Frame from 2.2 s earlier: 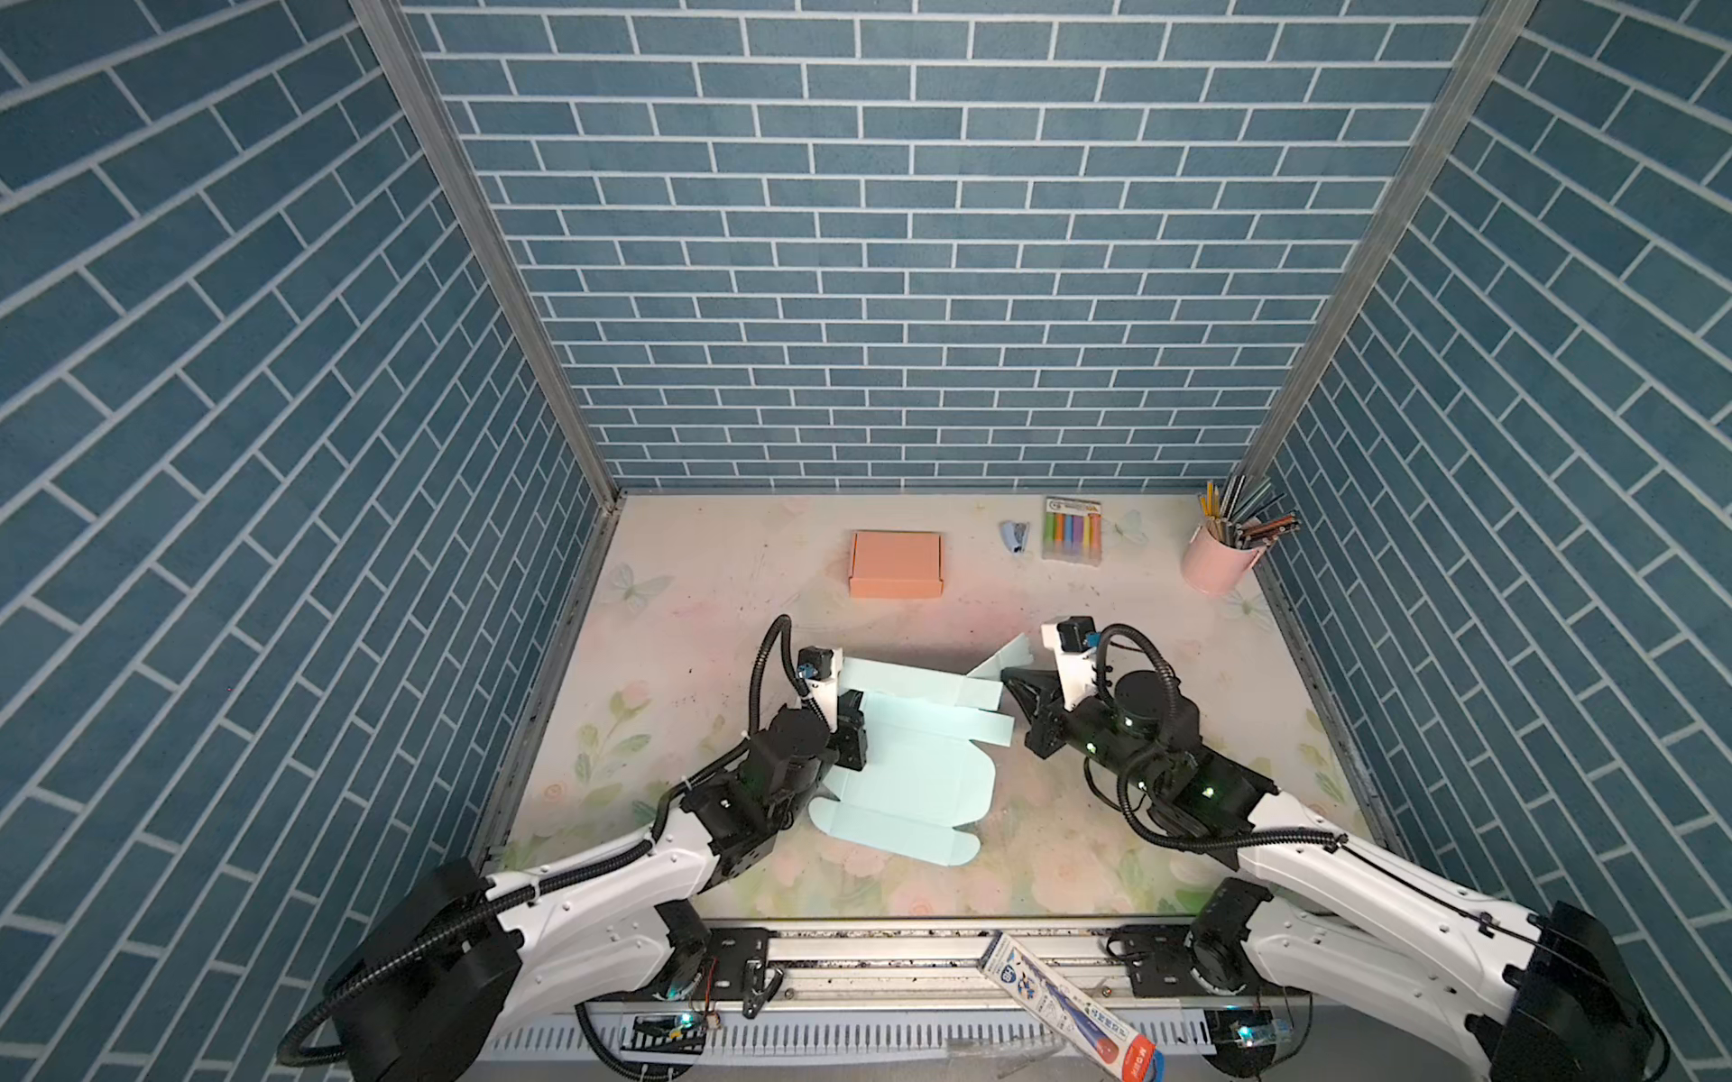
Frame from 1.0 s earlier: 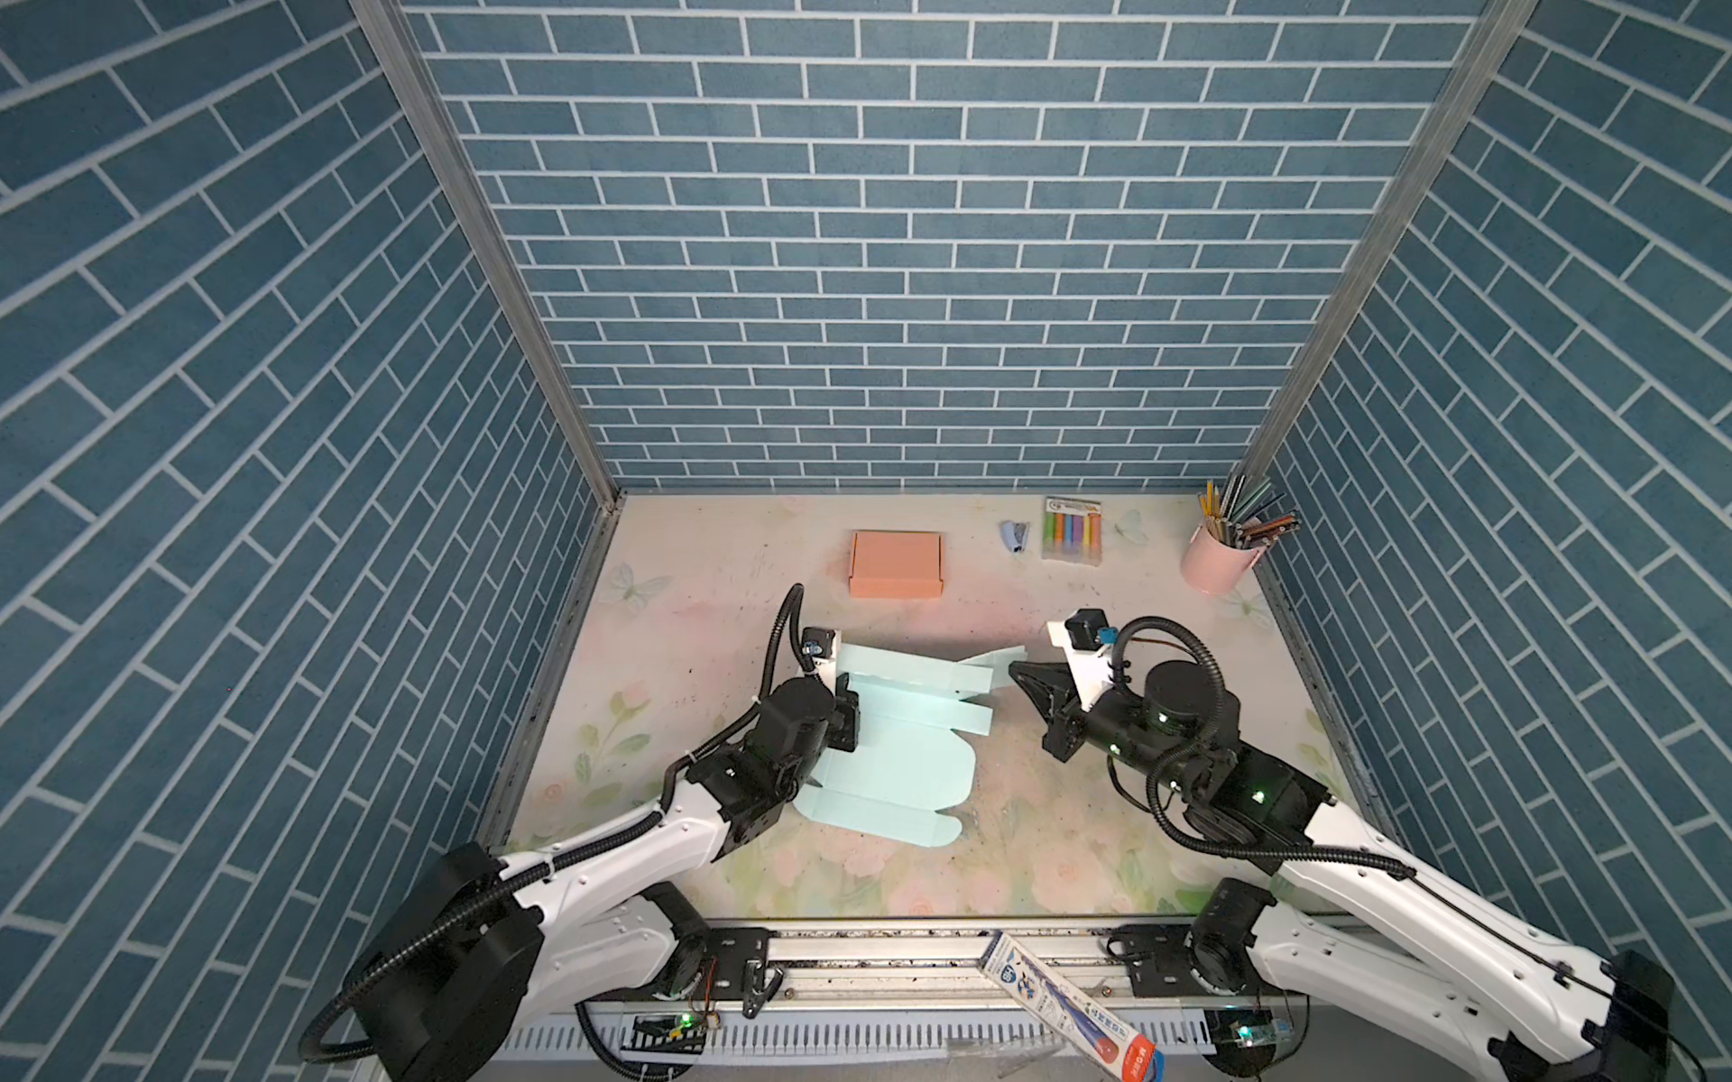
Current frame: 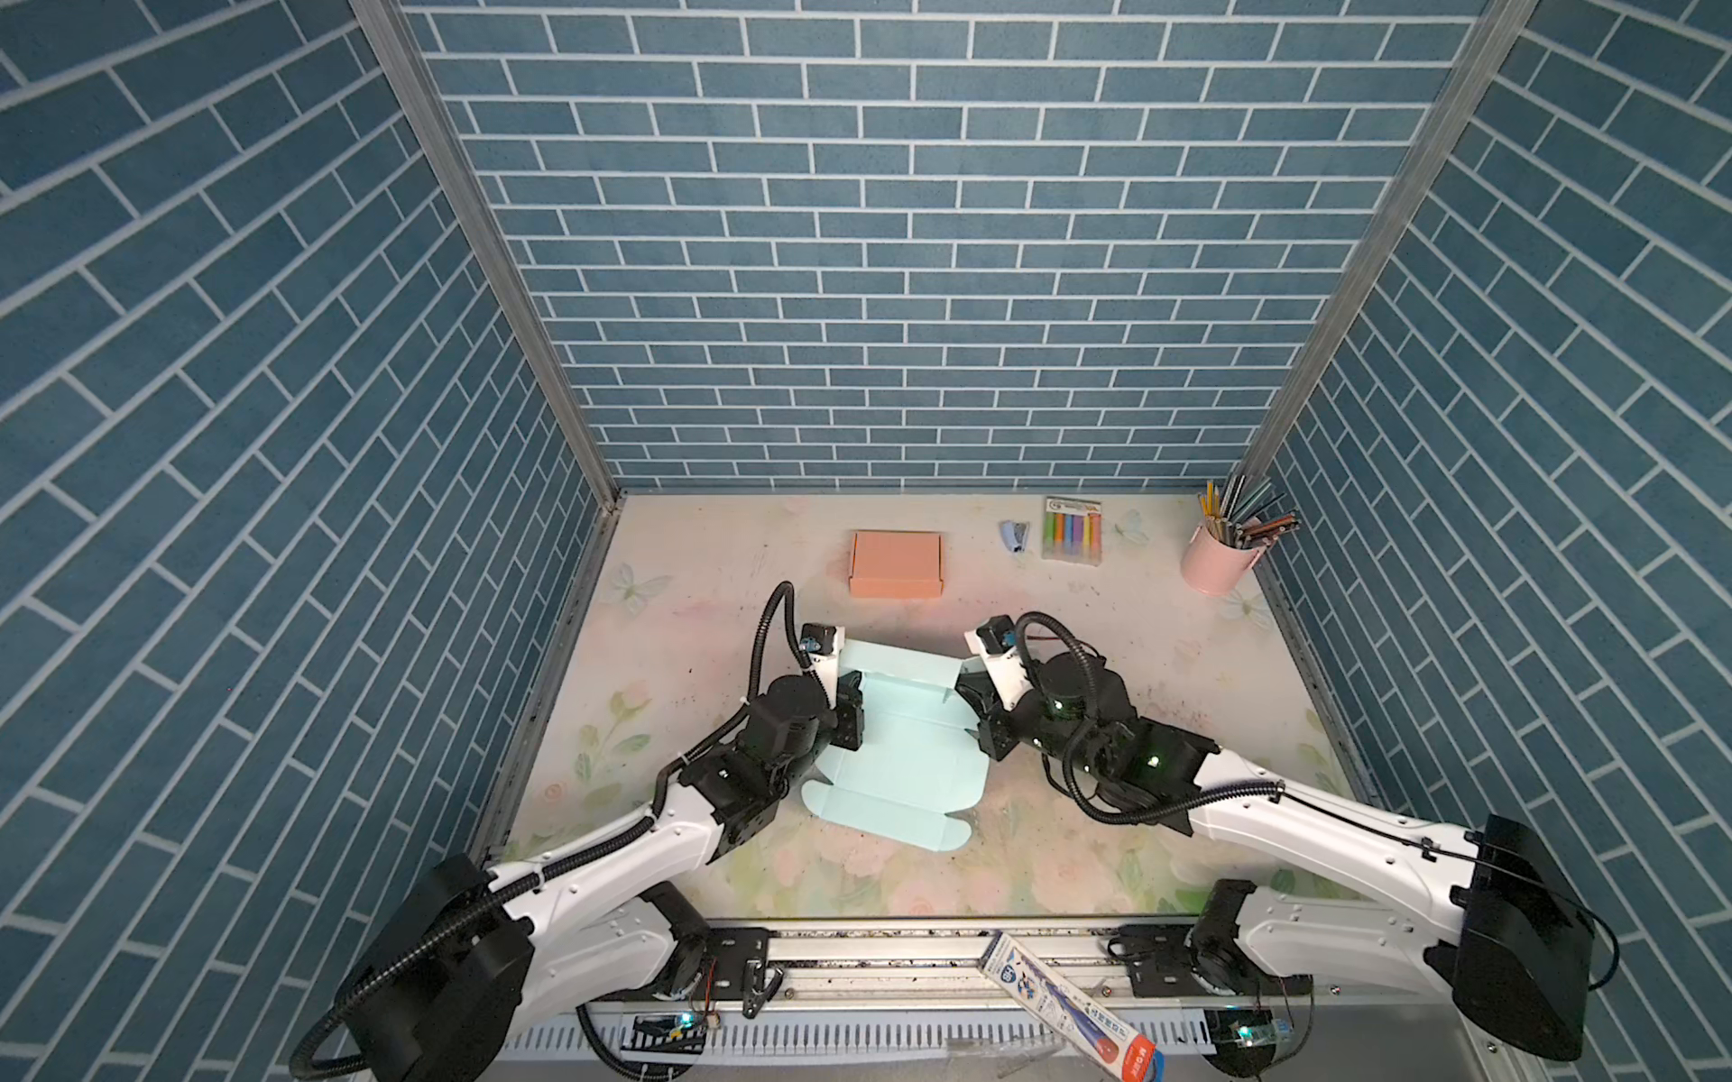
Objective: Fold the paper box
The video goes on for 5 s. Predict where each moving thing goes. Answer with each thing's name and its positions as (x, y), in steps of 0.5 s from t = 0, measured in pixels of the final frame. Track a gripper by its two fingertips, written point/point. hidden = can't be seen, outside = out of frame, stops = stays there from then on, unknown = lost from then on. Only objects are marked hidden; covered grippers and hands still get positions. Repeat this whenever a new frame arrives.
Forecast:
robot's left gripper: (857, 674)/(859, 675) (838, 676)/(841, 677) (821, 666)/(824, 666) (830, 667)/(832, 667) (827, 672)/(830, 673) (824, 677)/(827, 677) (842, 688)/(844, 689) (856, 700)/(858, 700) (853, 700)/(855, 700) (834, 698)/(837, 697) (831, 701)/(833, 700)
robot's right gripper: (955, 681)/(955, 681) (971, 667)/(972, 667) (985, 705)/(985, 704) (956, 686)/(956, 685) (924, 684)/(925, 683) (1009, 665)/(1022, 651) (998, 670)/(1007, 657) (954, 718)/(961, 700) (933, 708)/(951, 683) (920, 702)/(944, 677) (921, 717)/(945, 685)

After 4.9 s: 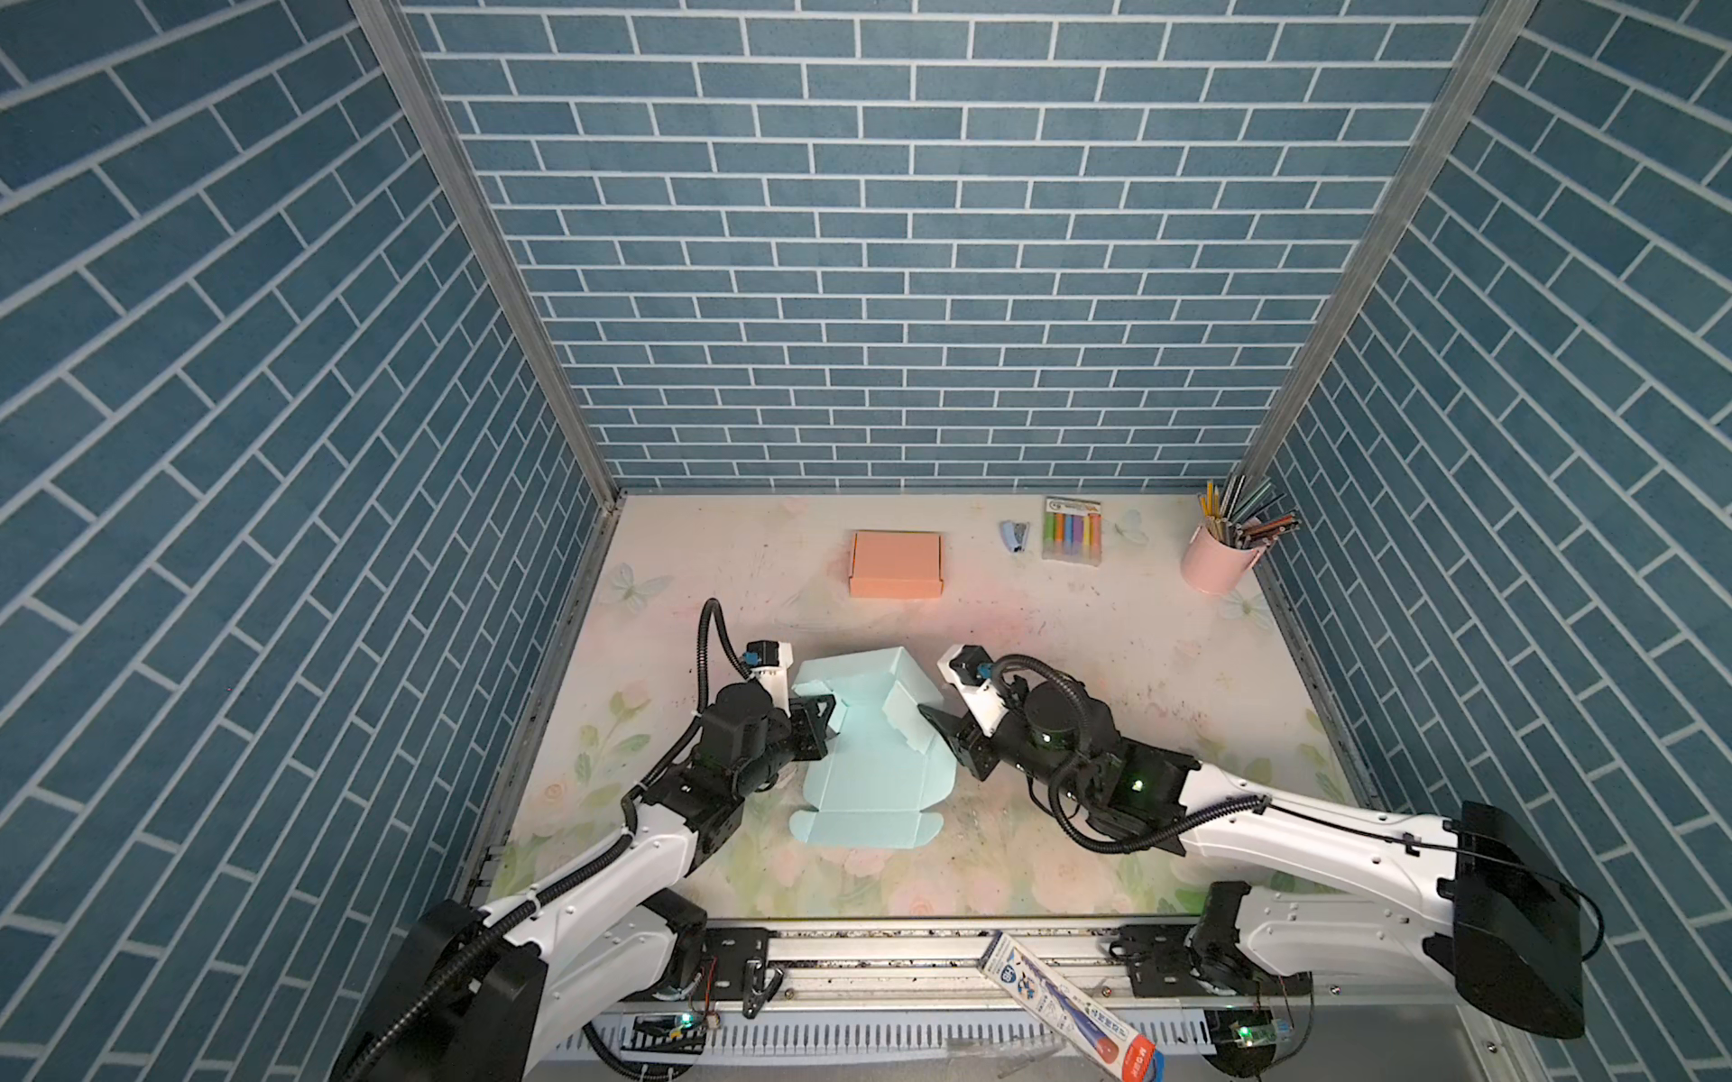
light blue paper box: (874, 749) (875, 744) (877, 738) (888, 733) (896, 725) (899, 728) (901, 733) (908, 762) (916, 791) (917, 814) (912, 822)
robot's left gripper: (831, 700)/(833, 700) (835, 704)/(837, 704) (827, 702)/(830, 702) (837, 706)/(840, 705) (847, 703)/(850, 702) (851, 705)/(853, 705) (850, 703)/(852, 702) (856, 684)/(859, 684) (892, 689)/(894, 691) (907, 728)/(909, 730) (910, 741)/(912, 743)
robot's right gripper: (920, 707)/(945, 679) (918, 718)/(939, 690) (894, 671)/(914, 653) (917, 648)/(925, 642) (930, 634)/(934, 632) (934, 632)/(938, 630) (923, 646)/(942, 635) (920, 691)/(968, 659) (1020, 598)/(1062, 577) (950, 710)/(974, 699) (939, 742)/(959, 732)

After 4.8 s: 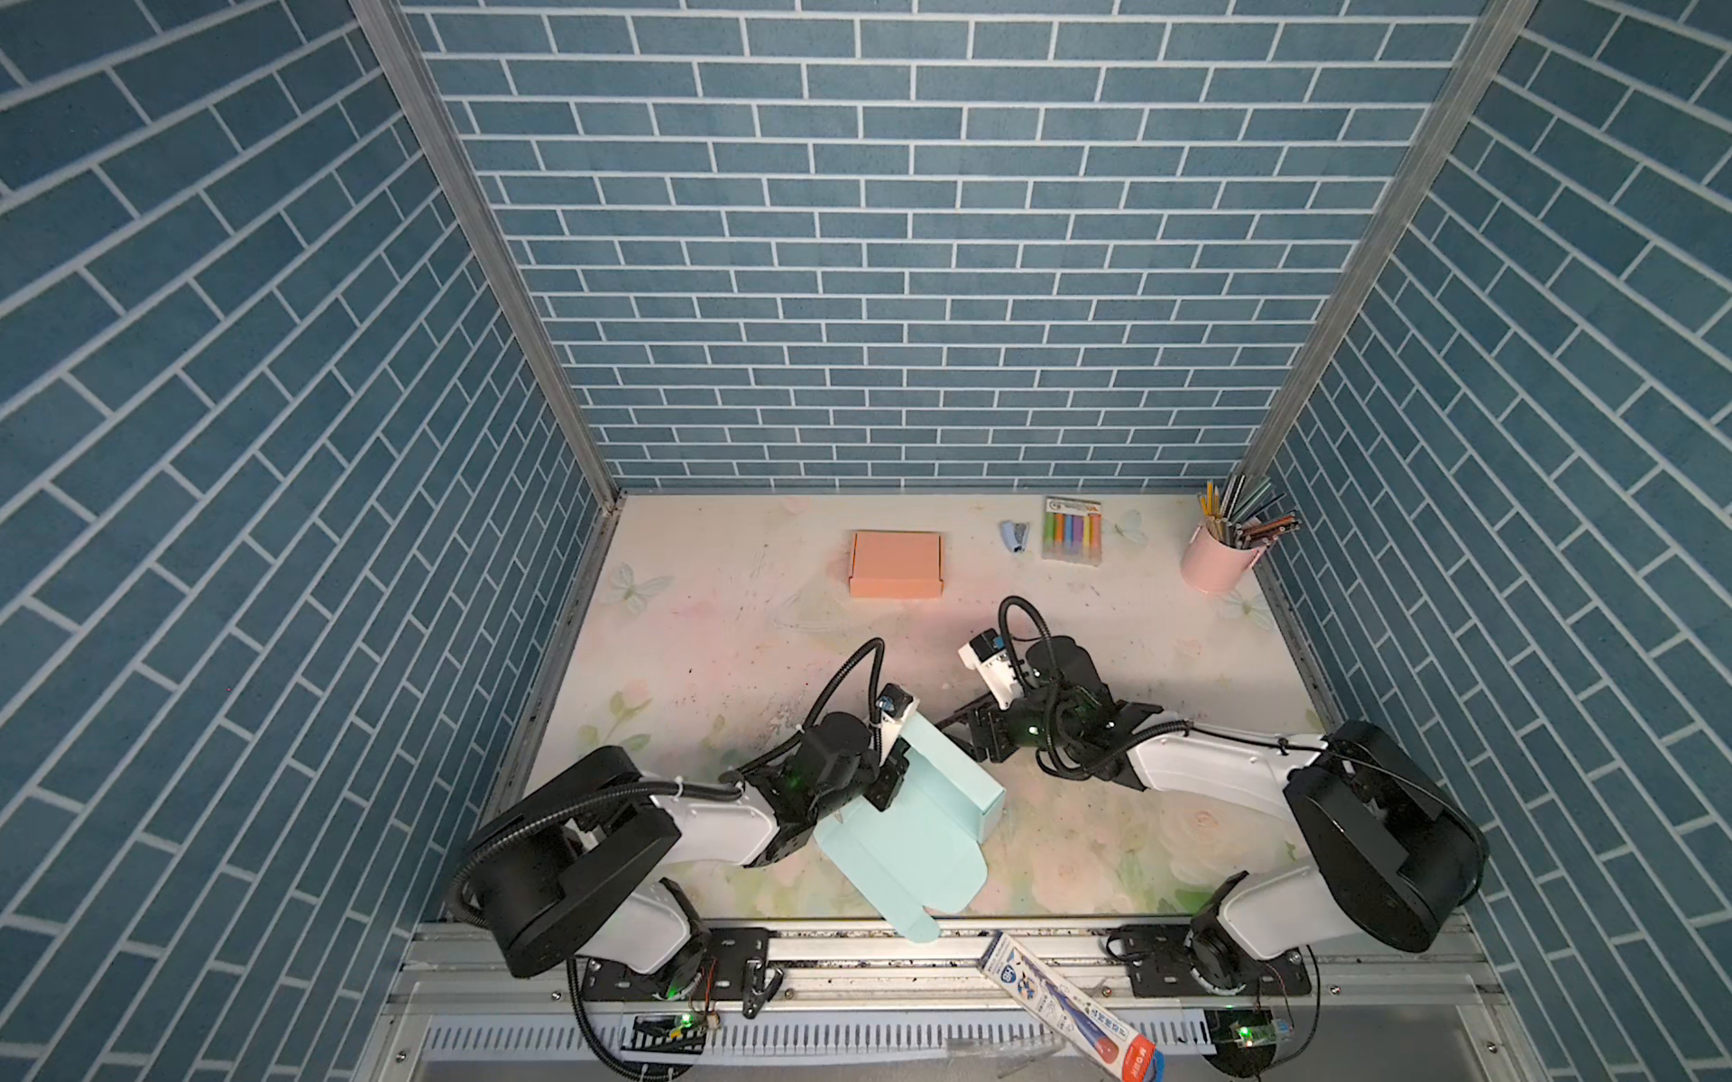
light blue paper box: (912, 822) (912, 822) (915, 822) (917, 822) (920, 822) (924, 821) (927, 818) (950, 791) (974, 766) stops
robot's left gripper: (908, 738)/(911, 740) (912, 739)/(915, 741) (916, 737)/(922, 743) (915, 737)/(924, 746) (891, 754)/(910, 769) (859, 791)/(890, 804) (823, 799)/(861, 804) (811, 800)/(860, 800) (846, 805)/(893, 800) (894, 797)/(931, 788) (913, 788)/(943, 775)
robot's right gripper: (934, 730)/(954, 718) (942, 739)/(961, 730) (947, 736)/(967, 726) (960, 726)/(982, 718) (962, 706)/(996, 687) (948, 766)/(986, 733) (949, 768)/(984, 738) (984, 739)/(1012, 726) (1016, 721)/(1040, 716) stops

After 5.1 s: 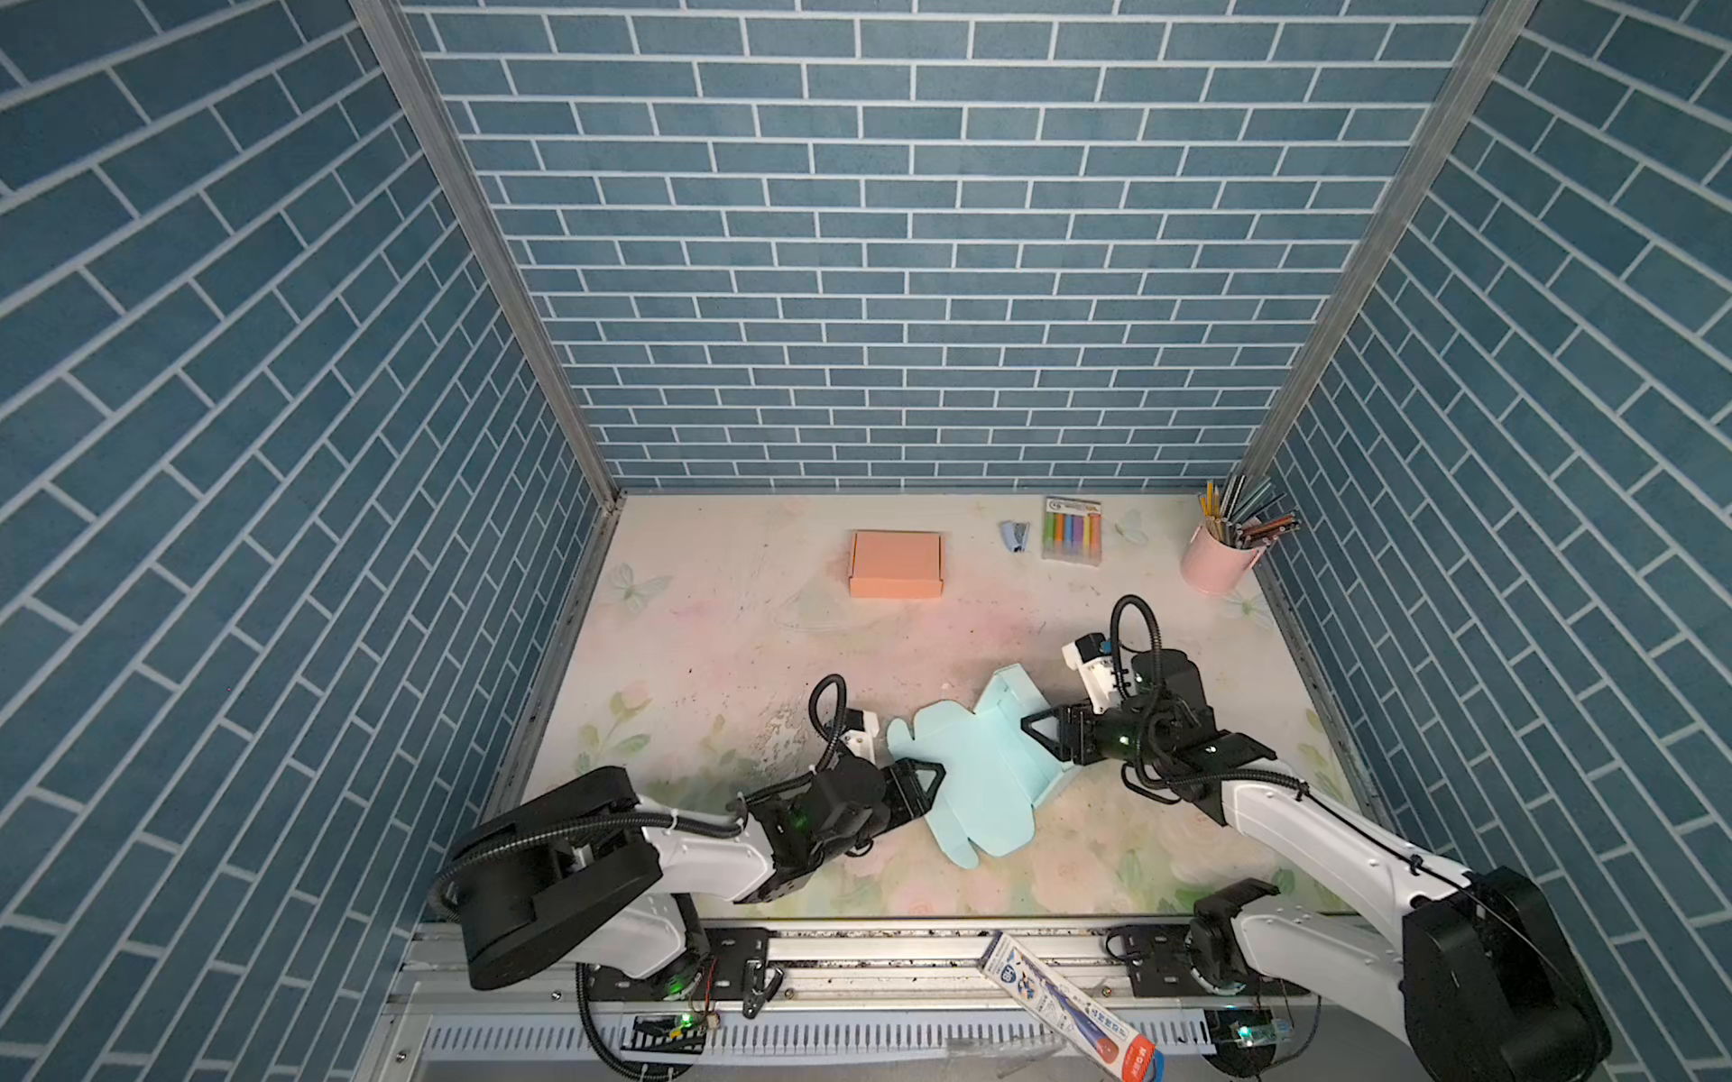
light blue paper box: (982, 766) (939, 711) (900, 664) (926, 722) (945, 772) (924, 762) (915, 761) (905, 758) stops
robot's left gripper: (918, 783)/(942, 771) (931, 761)/(931, 761) (872, 651)/(872, 650) (896, 659)/(896, 659) (926, 707)/(926, 708) (913, 708)/(913, 709) (907, 714)/(907, 715) (910, 719)/(910, 720) (901, 716)/(902, 717) stops
robot's right gripper: (1024, 722)/(1046, 718) (1025, 722)/(1052, 713) (1049, 695)/(1077, 671) (1016, 669)/(1035, 628) (980, 678)/(984, 642) (950, 694)/(951, 665) (949, 702)/(952, 664) (950, 695)/(952, 670) (951, 692)/(952, 682) (945, 699)/(945, 695) (942, 705)/(942, 695)

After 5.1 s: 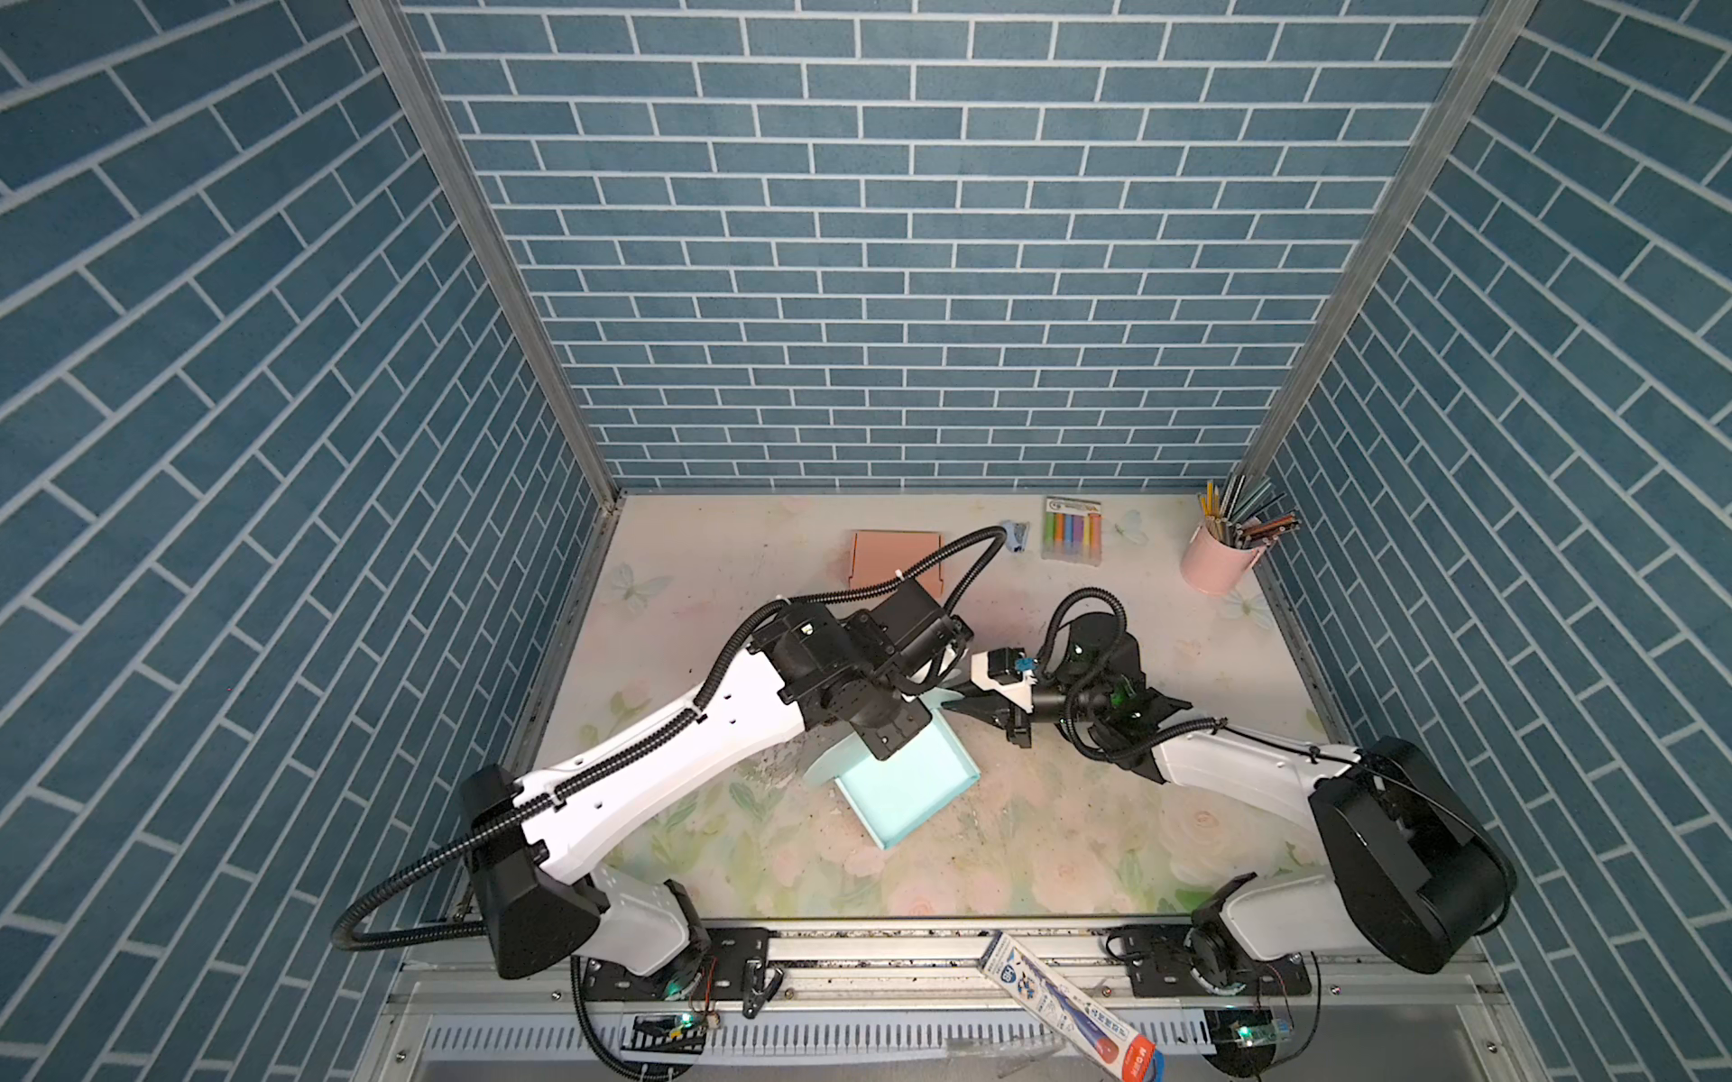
light blue paper box: (901, 768) (899, 768) (896, 755) (917, 733) (932, 715) (935, 710) (936, 709) (934, 709) (938, 690) (939, 671) (937, 675)
robot's left gripper: (895, 712)/(895, 713) (894, 717)/(894, 718) (865, 687)/(906, 727) (841, 693)/(893, 718) (855, 666)/(904, 687) (857, 678)/(904, 697) (856, 704)/(882, 712) (865, 706)/(871, 708) (881, 684)/(881, 684) (887, 664)/(887, 664) (887, 667)/(887, 667)
robot's right gripper: (942, 704)/(942, 695) (942, 698)/(943, 692) (944, 697)/(944, 695) (967, 687)/(968, 686) (985, 673)/(986, 671) (991, 668)/(992, 667) (992, 665)/(992, 664) (991, 666)/(992, 665) (989, 655)/(989, 654) (978, 634)/(984, 628) (972, 652)/(980, 646)

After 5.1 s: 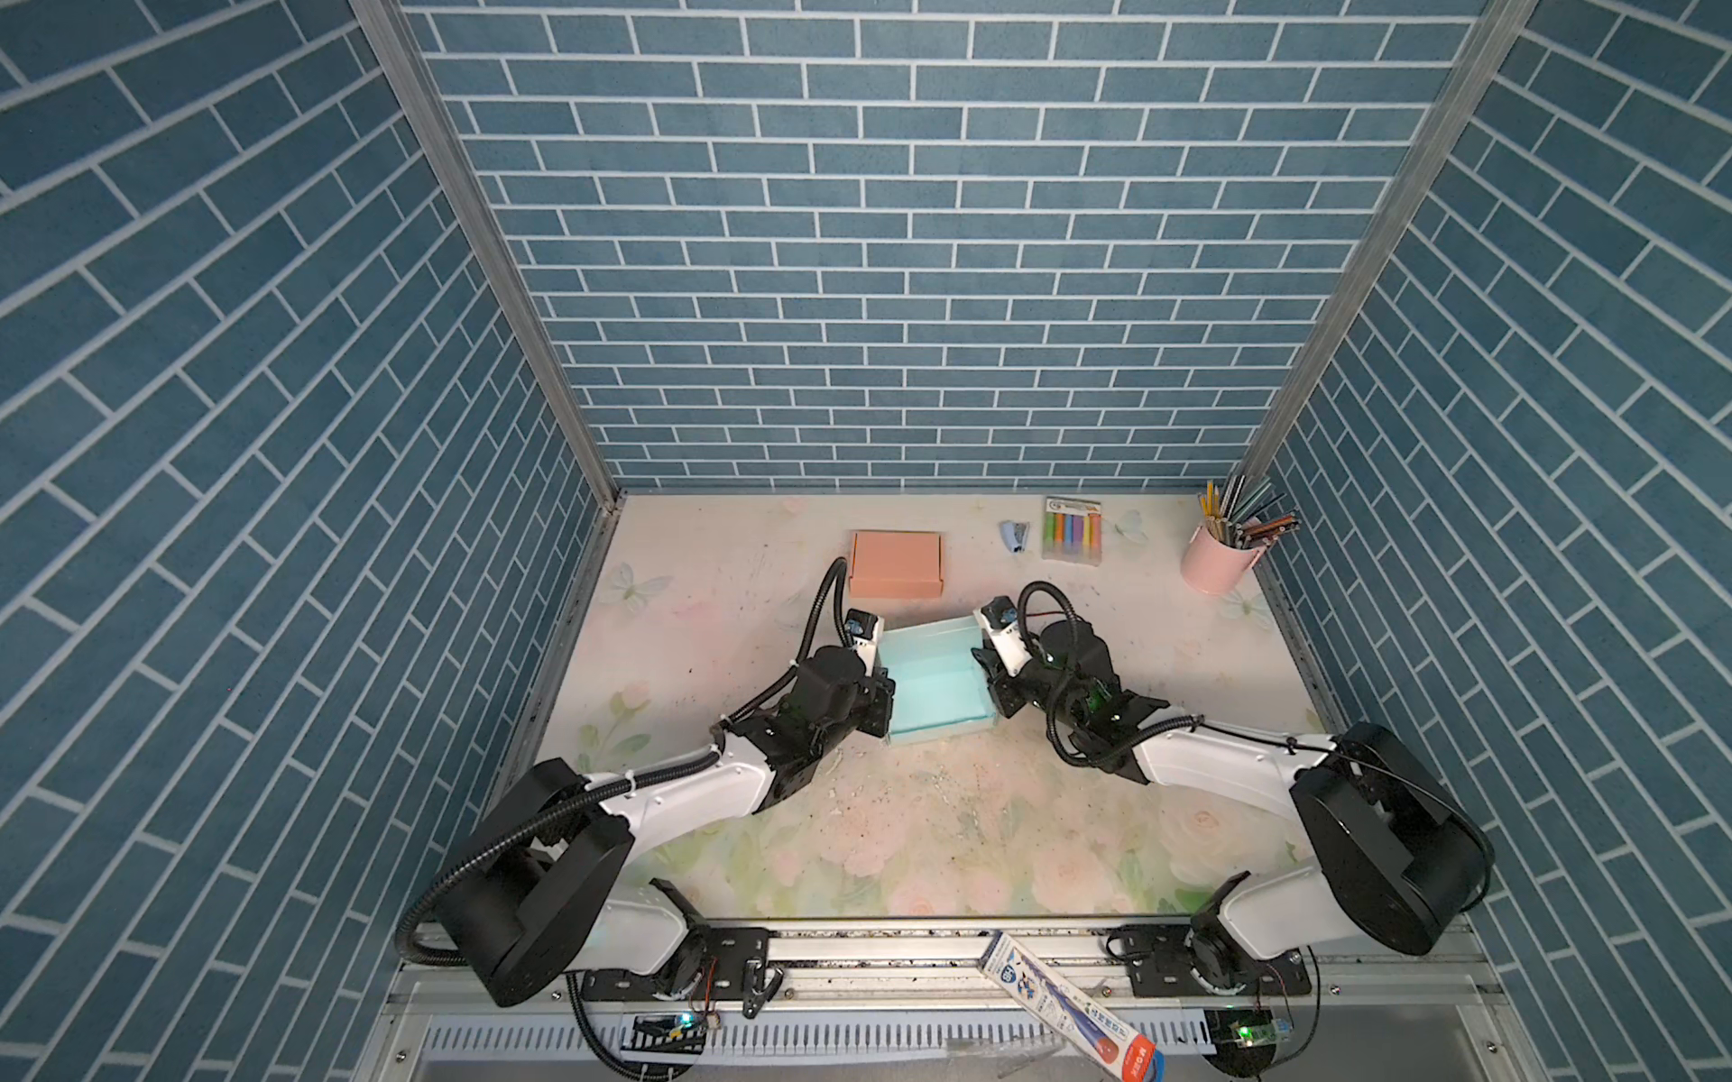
light blue paper box: (936, 676) (946, 689) (951, 700) (962, 707) (966, 714) (971, 725) (974, 736) stops
robot's left gripper: (888, 673)/(888, 673) (901, 698)/(901, 698) (901, 705)/(901, 705) (910, 715)/(910, 715) (915, 719)/(915, 719) (920, 722)/(920, 722) (904, 752)/(952, 788) (889, 703)/(942, 719) (897, 729)/(932, 738) stops
robot's right gripper: (972, 653)/(980, 646) (980, 676)/(987, 670) (988, 692)/(996, 686) (998, 717)/(1019, 704) (1034, 702)/(1069, 688) (994, 688)/(1027, 677) (998, 718)/(1028, 706) (993, 722)/(1023, 709) (999, 728)/(1030, 714) (1011, 729)/(1040, 724) (1003, 745)/(1025, 740)

